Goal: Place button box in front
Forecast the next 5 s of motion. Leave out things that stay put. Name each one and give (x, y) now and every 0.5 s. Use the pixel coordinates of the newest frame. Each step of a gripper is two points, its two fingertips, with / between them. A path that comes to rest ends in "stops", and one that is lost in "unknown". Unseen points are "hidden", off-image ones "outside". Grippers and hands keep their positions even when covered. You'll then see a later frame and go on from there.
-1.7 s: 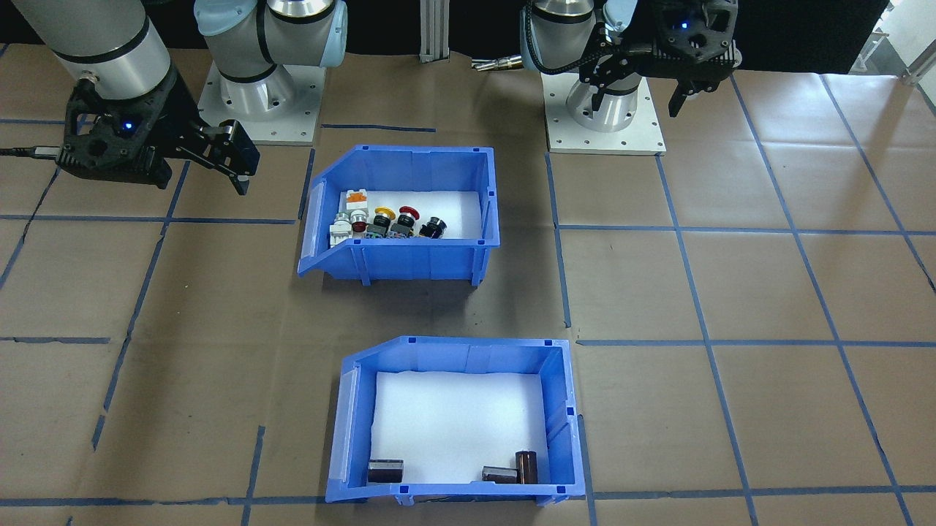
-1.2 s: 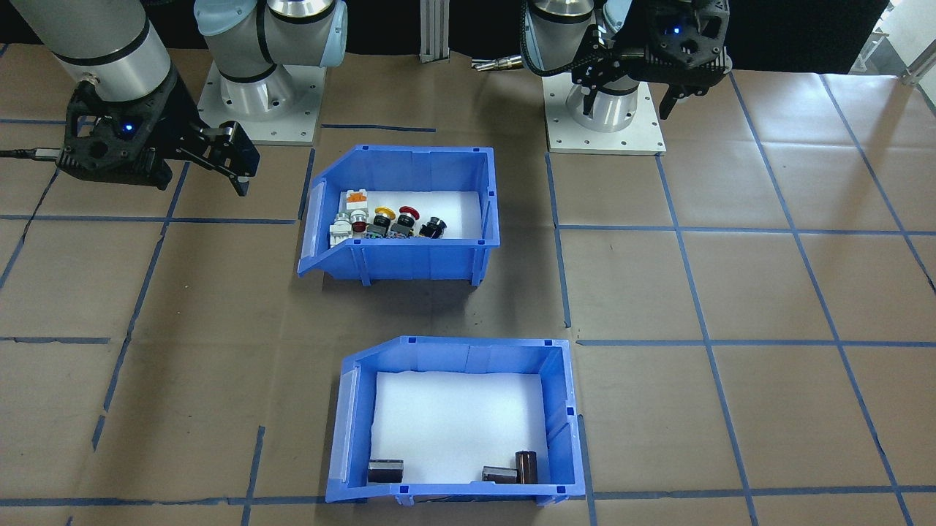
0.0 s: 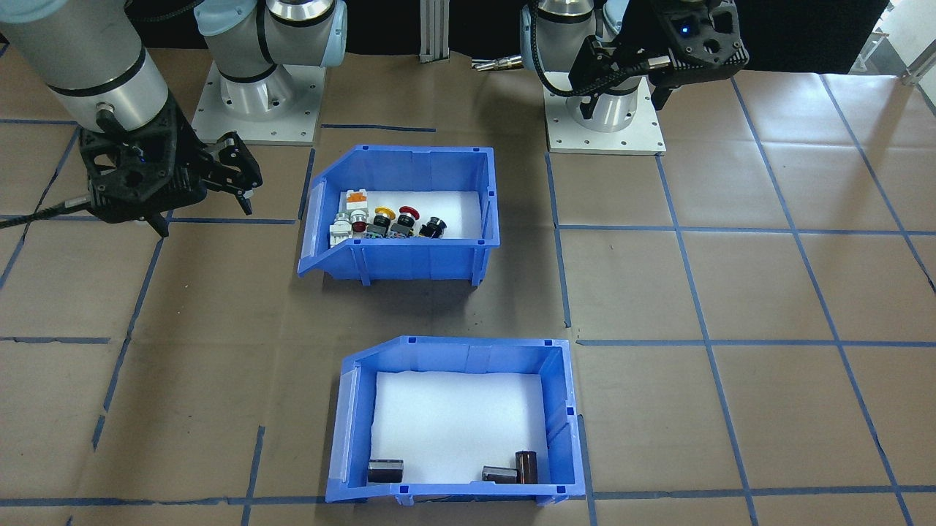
blue bin with push buttons: (401, 215) (401, 215) (401, 215) (401, 215) (401, 215) (401, 215) (401, 215) (410, 221) (420, 227) (434, 235) (495, 272)
blue bin with dark cylinders: (456, 419) (456, 419) (456, 419) (456, 419) (456, 419) (456, 419) (456, 419) (369, 425) (277, 430) (186, 431) (119, 355)
left gripper: (247, 212)/(164, 235) (253, 233)/(182, 283) (302, 267)/(248, 314) (384, 310)/(353, 333) (466, 354)/(457, 352) (491, 371)/(490, 361) (489, 375)/(487, 365) (393, 377)/(395, 366) (292, 378)/(298, 367) (192, 375)/(201, 364) (93, 297)/(102, 288)
right gripper: (586, 117)/(657, 111) (569, 145)/(611, 121) (544, 157)/(568, 128) (513, 155)/(528, 132) (481, 153)/(487, 136) (457, 159)/(459, 146) (437, 169)/(437, 160) (437, 175)/(438, 166) (438, 180)/(440, 172) (442, 188)/(445, 179) (500, 221)/(504, 212)

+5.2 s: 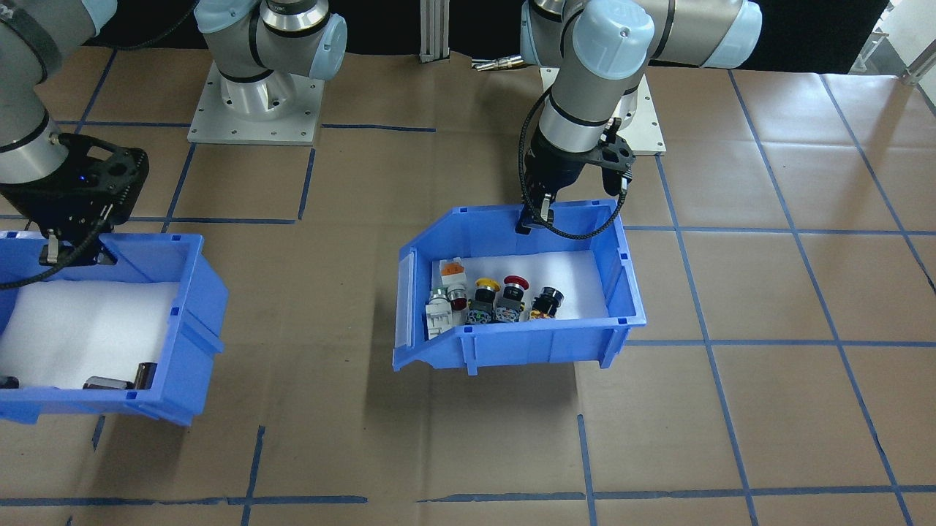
blue bin with push buttons: (519, 286) (471, 362) (422, 437) (414, 451) (408, 460) stops
blue bin with dark cylinders: (94, 326) (90, 298) (86, 271) (87, 269) (98, 264) (140, 245) (181, 227) (223, 218) (265, 226) (304, 230) (342, 230)
left gripper: (56, 267)/(64, 259) (74, 239)/(81, 230) (92, 211)/(98, 202) (94, 210)/(100, 202) (106, 206)/(111, 198) (148, 191)/(153, 182) (191, 175)/(194, 166) (235, 169)/(238, 160) (282, 179)/(284, 170) (324, 183)/(325, 175) (361, 184)/(362, 176)
right gripper: (522, 234)/(526, 225) (484, 310)/(488, 300) (447, 386)/(450, 375) (429, 397)/(432, 387) (428, 389)/(439, 378) (478, 324)/(517, 310) (528, 260)/(594, 243) (570, 210)/(655, 197) (598, 185)/(685, 189) (607, 173)/(694, 184) (606, 170)/(691, 182)

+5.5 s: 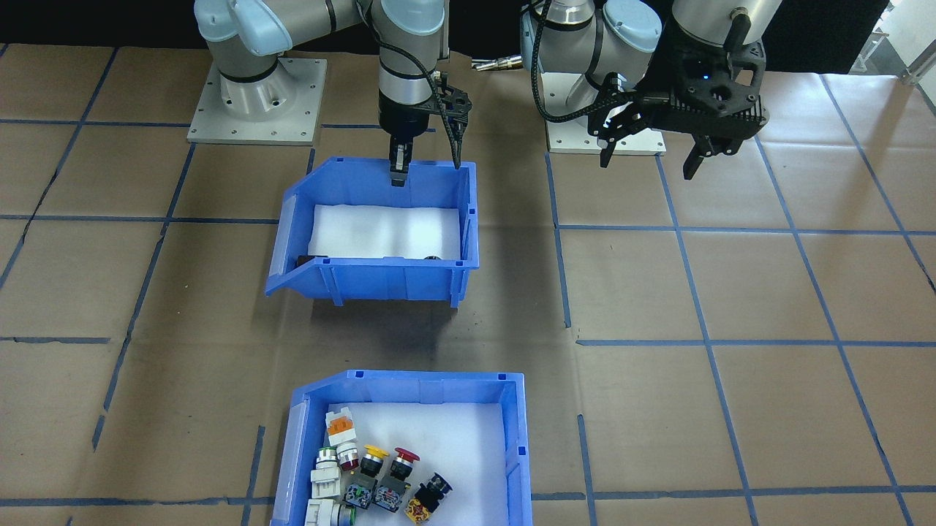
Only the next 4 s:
left gripper: (398, 186)/(398, 177) (409, 192)/(410, 183) (393, 193)/(392, 182) (371, 193)/(368, 179) (329, 208)/(303, 197) (283, 225)/(228, 220) (237, 243)/(154, 243) stops

